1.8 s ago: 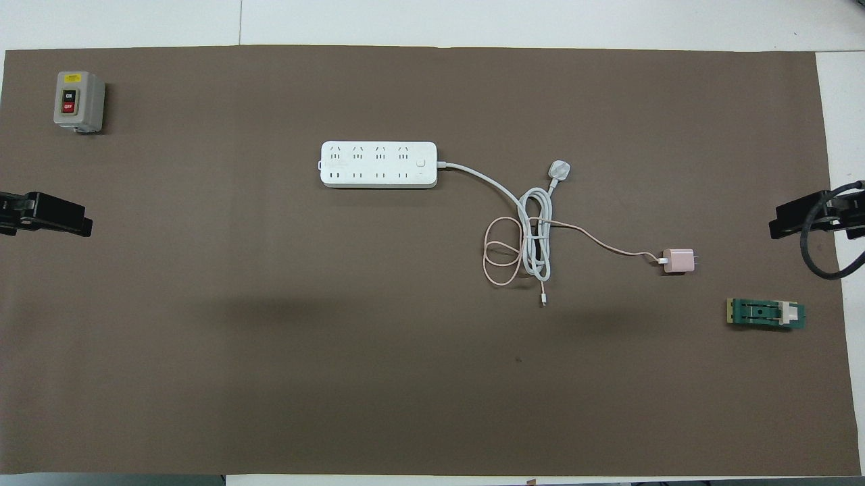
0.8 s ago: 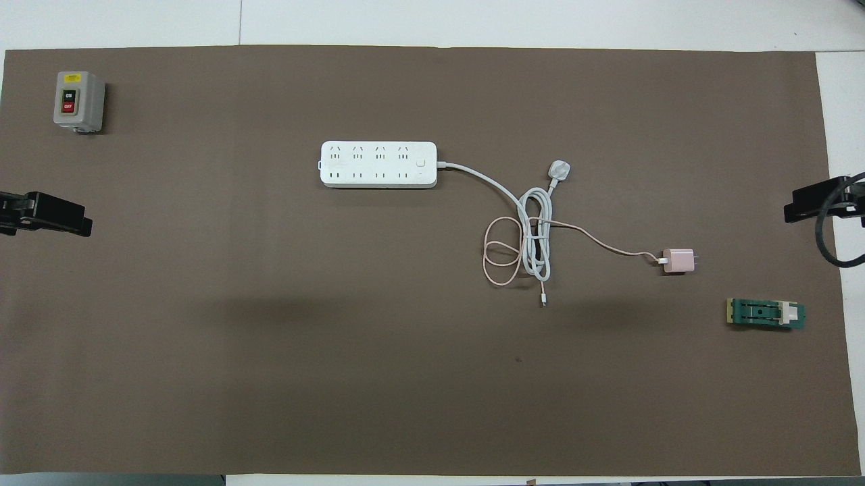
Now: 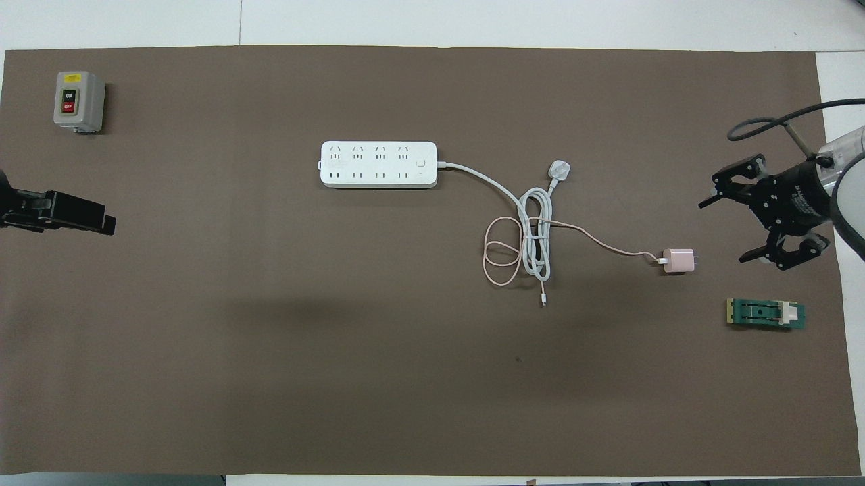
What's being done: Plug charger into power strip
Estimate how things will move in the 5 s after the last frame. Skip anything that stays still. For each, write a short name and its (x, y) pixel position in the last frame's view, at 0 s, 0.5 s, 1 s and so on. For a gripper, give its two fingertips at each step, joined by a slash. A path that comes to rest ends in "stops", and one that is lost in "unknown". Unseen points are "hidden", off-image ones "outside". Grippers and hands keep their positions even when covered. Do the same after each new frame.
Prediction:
pink charger: (679, 261) (679, 261) (679, 261) (679, 261) (679, 261) (679, 261) (679, 264) (670, 253) (615, 224) (547, 204) (478, 198)
robot's left gripper: (108, 225)/(42, 224) (193, 212)/(153, 223) (266, 202)/(257, 218) (302, 208)/(311, 224) (326, 206)/(339, 221) (329, 208)/(343, 222) (326, 204)/(342, 218) (323, 193)/(340, 207) (323, 192)/(340, 206) (328, 189)/(345, 202) (343, 189)/(356, 201)
robot's right gripper: (740, 254)/(703, 204) (701, 256)/(687, 205) (694, 263)/(682, 214) (685, 281)/(672, 234) (685, 286)/(675, 240) (687, 290)/(677, 244) (682, 283)/(675, 250) (671, 265)/(667, 242) (614, 233)/(610, 206) (552, 215)/(549, 187) (478, 212)/(478, 182)

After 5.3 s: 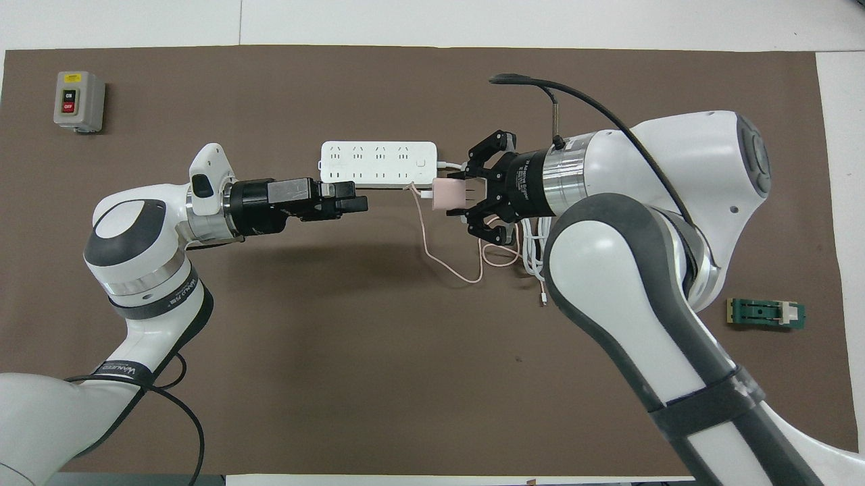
pink charger: (450, 194) (411, 214) (393, 227) (394, 223) (395, 221) (395, 221) (395, 221) (395, 222) (396, 222) (397, 218) (395, 215)
robot's left gripper: (353, 188)/(365, 200) (361, 188)/(370, 200) (365, 191)/(372, 201) (366, 192)/(372, 200) (375, 199)/(378, 206) (375, 202)/(379, 209) (377, 210)/(380, 217) (380, 212)/(382, 218) (381, 213)/(384, 218) (389, 210)/(389, 212) (388, 208)/(389, 210)
robot's right gripper: (450, 210)/(450, 179) (409, 233)/(408, 202) (398, 241)/(396, 212) (399, 237)/(397, 207) (399, 237)/(397, 207) (399, 237)/(398, 207) (399, 237)/(398, 207) (400, 238)/(398, 208) (400, 238)/(398, 209) (401, 233)/(398, 204) (401, 233)/(398, 198)

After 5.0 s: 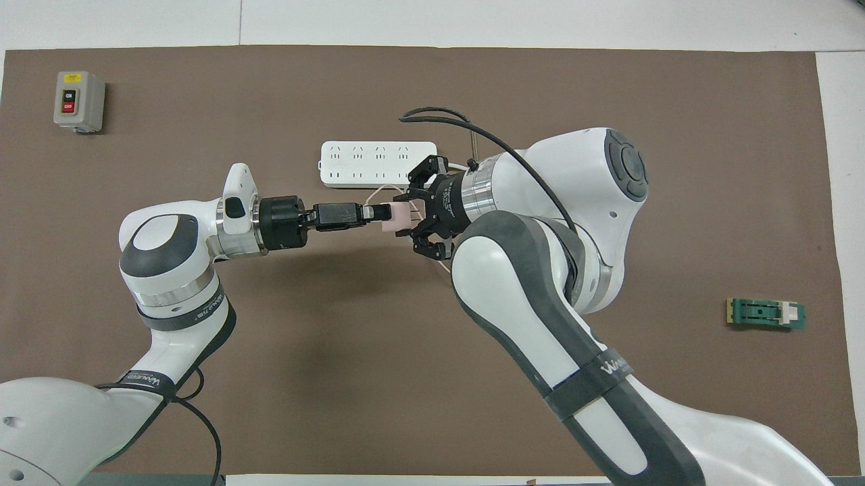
pink charger: (396, 216) (385, 208) (330, 186) (263, 176) (200, 210) (159, 217) (156, 208) (158, 193) (164, 192) (232, 182) (270, 170)
robot's left gripper: (388, 208)/(389, 210) (379, 201)/(380, 203) (321, 178)/(319, 181) (255, 165)/(248, 171) (196, 205)/(181, 211) (157, 206)/(138, 212) (157, 195)/(139, 206) (156, 179)/(139, 193) (153, 178)/(142, 196) (232, 174)/(223, 192) (275, 149)/(271, 166)
robot's right gripper: (400, 232)/(398, 200) (426, 232)/(418, 174) (515, 221)/(486, 167) (674, 239)/(618, 198) (752, 255)/(683, 233) (784, 245)/(713, 237) (783, 247)/(712, 241) (801, 242)/(731, 240) (813, 238)/(743, 237) (818, 239)/(748, 237) (821, 240)/(751, 237)

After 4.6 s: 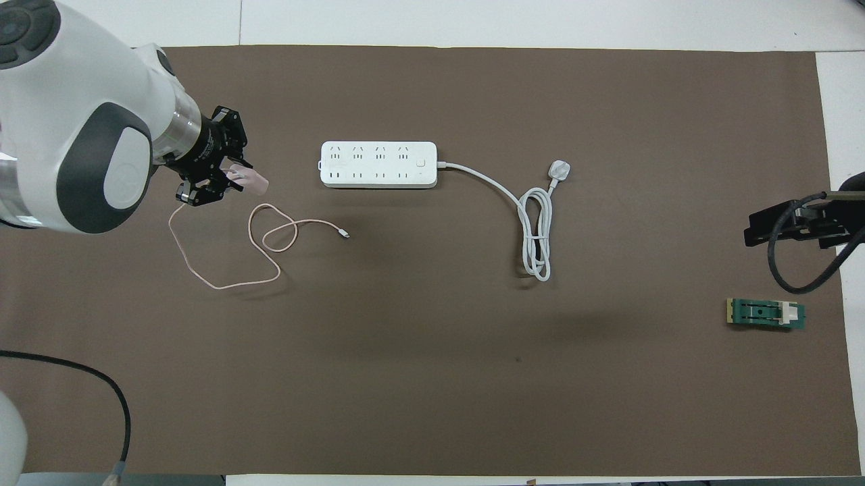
pink charger: (249, 180) (276, 167) (304, 155) (323, 157) (326, 164) (326, 165) (328, 167) stops
robot's left gripper: (245, 166)/(237, 184) (286, 147)/(282, 164) (305, 138)/(302, 154) (316, 148)/(313, 164) (320, 155)/(317, 171) (320, 155)/(317, 170) (324, 156)/(321, 172) (325, 159)/(323, 174) stops

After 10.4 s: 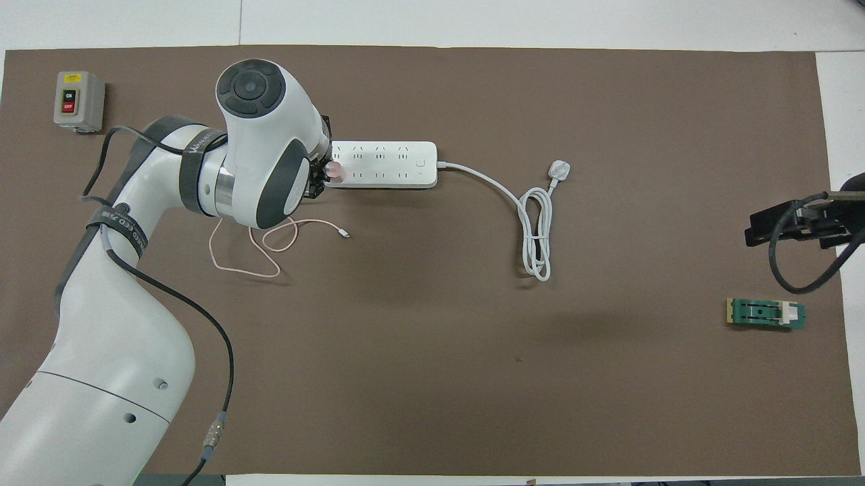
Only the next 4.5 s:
robot's left gripper: (327, 161)/(324, 176) (327, 161)/(325, 177) (328, 150)/(322, 187) (328, 144)/(321, 191) (295, 129)/(286, 180) (286, 130)/(276, 181) (267, 132)/(246, 182) (213, 145)/(174, 188) (141, 168)/(85, 202) (111, 188)/(48, 212)

